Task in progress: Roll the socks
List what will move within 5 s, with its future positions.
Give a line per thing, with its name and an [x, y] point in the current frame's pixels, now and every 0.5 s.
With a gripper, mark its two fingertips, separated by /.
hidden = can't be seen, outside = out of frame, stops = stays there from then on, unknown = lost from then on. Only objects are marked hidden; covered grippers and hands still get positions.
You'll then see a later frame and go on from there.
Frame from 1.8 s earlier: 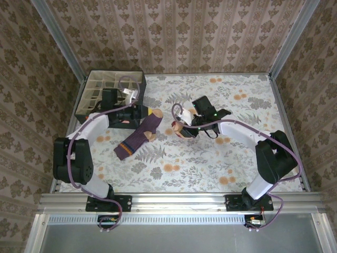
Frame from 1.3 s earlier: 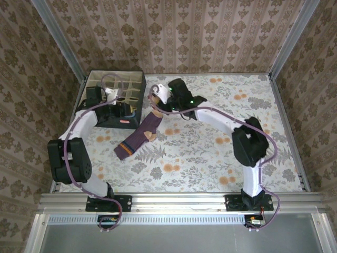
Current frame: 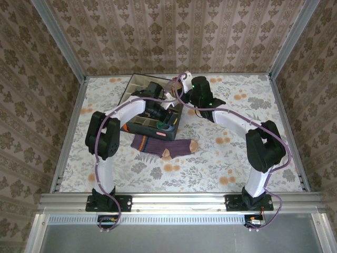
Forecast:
rolled tan and red sock: [175, 87] [172, 91] [171, 98] [172, 103] [171, 103] stops
robot's left gripper: [173, 121]/[175, 122] [156, 107]/[161, 108] [151, 104]/[155, 105] [151, 109]/[155, 109] [158, 120]/[160, 120] [159, 124]/[161, 124] [158, 126]/[159, 126] [156, 128]/[156, 128] [153, 125]/[157, 126] [154, 110]/[157, 114] [154, 96]/[156, 110]
robot's right gripper: [177, 89]/[179, 88] [170, 95]/[172, 94] [171, 102]/[172, 101] [172, 106]/[173, 105] [170, 104]/[171, 103] [169, 103]/[171, 102] [170, 104]/[172, 102] [172, 104]/[174, 103] [171, 105]/[172, 104] [169, 107]/[170, 105] [167, 101]/[167, 100]

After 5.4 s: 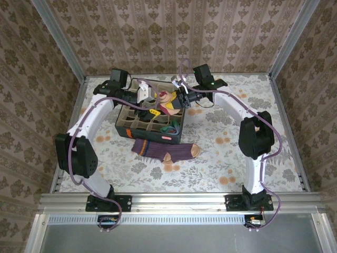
rolled tan and red sock: [168, 102] [168, 106] [168, 104] [167, 108] [167, 112] [169, 115] [171, 118] [173, 121] [174, 120] [174, 119] [173, 115]
robot's left gripper: [160, 98]/[160, 113] [165, 101]/[164, 110] [164, 107]/[164, 109] [165, 102]/[163, 117] [167, 105]/[164, 120] [168, 104]/[165, 122] [171, 106]/[169, 125] [173, 110]/[171, 127] [173, 114]/[172, 123] [172, 117]/[171, 121] [171, 114]/[171, 118]
robot's right gripper: [166, 105]/[166, 103] [165, 107]/[164, 106] [165, 107]/[165, 106] [163, 111]/[163, 110] [164, 115]/[163, 114] [164, 117]/[163, 115] [167, 123]/[167, 122] [169, 123]/[169, 122] [171, 123]/[171, 121] [172, 122]/[171, 118] [176, 112]/[178, 105]

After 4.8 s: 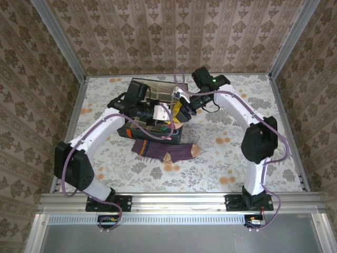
gray fabric organizer box: [152, 111] [152, 111] [152, 111] [152, 111] [152, 111] [151, 111] [150, 111] [150, 110] [148, 110] [143, 107] [142, 106]
rolled tan and red sock: [173, 119] [173, 110] [176, 109] [177, 108] [177, 107] [176, 108] [173, 108] [172, 109] [170, 106] [164, 100] [163, 98]
rolled green and blue sock: [171, 128] [171, 128] [171, 128] [171, 128] [171, 128] [170, 127] [170, 125] [170, 125] [171, 123] [166, 116] [166, 114]
robot's left gripper: [172, 116]/[171, 120] [172, 106]/[172, 109] [175, 105]/[175, 108] [176, 102]/[177, 105] [177, 102]/[178, 105] [174, 102]/[175, 105] [172, 104]/[173, 106] [172, 105]/[175, 110] [168, 89]/[177, 103] [150, 82]/[162, 95] [116, 93]/[135, 102]
robot's right gripper: [173, 119]/[173, 113] [181, 105]/[186, 100] [181, 119]/[187, 118] [181, 122]/[186, 121] [182, 121]/[182, 121] [181, 121]/[181, 121] [179, 120]/[179, 120] [179, 119]/[179, 119] [180, 116]/[180, 116] [175, 109]/[175, 109] [177, 99]/[182, 99]

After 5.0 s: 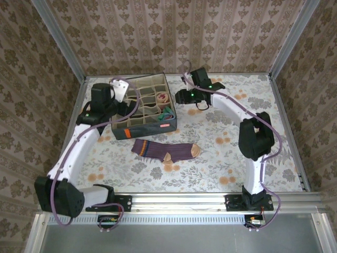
purple sock with striped cuff: [165, 150] [165, 150] [167, 150] [182, 147] [187, 146] [187, 146] [187, 146] [192, 144] [195, 144] [196, 144] [198, 142]
robot's left gripper: [116, 94]/[135, 102] [134, 142]/[143, 145] [146, 150]/[152, 152] [166, 162]/[172, 164] [171, 148]/[178, 151] [141, 147]/[148, 148] [141, 151]/[148, 153] [152, 143]/[158, 147] [170, 159]/[171, 169] [181, 160]/[180, 169] [186, 162]/[186, 162]
robot's right gripper: [177, 99]/[182, 99] [183, 139]/[187, 138] [187, 150]/[189, 150] [198, 129]/[200, 129] [198, 126]/[203, 124] [169, 170]/[175, 164] [169, 170]/[170, 169] [181, 168]/[181, 168] [185, 170]/[185, 170] [186, 170]/[186, 170] [186, 168]/[190, 167]

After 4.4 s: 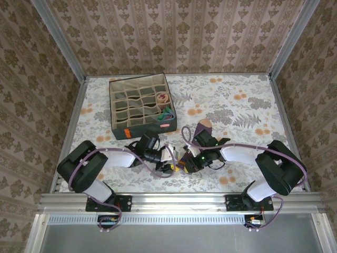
purple sock with striped cuff: [195, 144] [198, 142] [200, 141] [202, 139] [203, 138] [203, 137] [204, 137] [204, 136] [204, 137] [201, 137] [200, 137]
robot's left gripper: [179, 159]/[178, 169] [184, 164]/[184, 164] [191, 157]/[191, 157] [191, 157]/[191, 157] [194, 158]/[194, 158] [189, 153]/[188, 158] [195, 151]/[193, 158] [196, 154]/[196, 154] [196, 160]/[196, 161] stops
robot's right gripper: [186, 170]/[186, 170] [186, 169]/[188, 169] [193, 160]/[200, 158] [196, 159]/[202, 158] [201, 160]/[201, 160] [203, 157]/[203, 157] [200, 156]/[200, 156] [201, 156]/[206, 157] [208, 160]/[213, 161] [202, 161]/[208, 162] [200, 160]/[205, 160]

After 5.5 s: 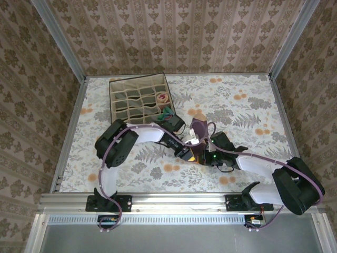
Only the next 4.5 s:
purple sock with striped cuff: [200, 137] [200, 138] [200, 139] [201, 139] [201, 139] [199, 139] [197, 140] [196, 142] [193, 142] [190, 143]
robot's left gripper: [193, 158]/[193, 159] [187, 149]/[188, 155] [194, 154]/[193, 161] [197, 157]/[195, 163] [196, 157]/[196, 158] [194, 157]/[194, 157] [193, 157]/[193, 157] [191, 159]/[191, 159] [186, 162]/[187, 162] [180, 158]/[181, 161]
robot's right gripper: [199, 160]/[199, 160] [202, 160]/[202, 160] [203, 161]/[203, 161] [202, 163]/[202, 163] [203, 153]/[208, 156] [205, 153]/[211, 152] [198, 156]/[205, 154] [193, 157]/[200, 155] [192, 160]/[192, 160] [188, 158]/[188, 158]

